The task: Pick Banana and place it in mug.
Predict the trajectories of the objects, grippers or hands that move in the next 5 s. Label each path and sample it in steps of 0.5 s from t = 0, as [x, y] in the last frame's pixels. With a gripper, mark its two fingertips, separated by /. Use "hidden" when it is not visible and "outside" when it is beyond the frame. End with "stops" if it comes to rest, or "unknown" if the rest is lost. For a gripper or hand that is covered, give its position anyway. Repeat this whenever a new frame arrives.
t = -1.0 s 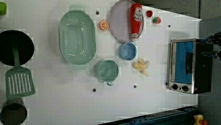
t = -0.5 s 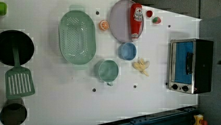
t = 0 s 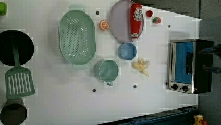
peeled yellow toy banana: [141, 67] [141, 67] [141, 67] [141, 67] [141, 67] [150, 67] [175, 66] [179, 67] [150, 70] [119, 76] [111, 73]
black two-finger gripper: [197, 53]/[203, 68] [166, 61]/[173, 74] [147, 60]/[155, 72] [139, 62]/[145, 72] [137, 65]/[141, 72] [148, 66]/[150, 71] [172, 65]/[175, 72] [175, 66]/[179, 74] [146, 70]/[150, 77] [116, 74]/[121, 81] [109, 71]/[113, 79]

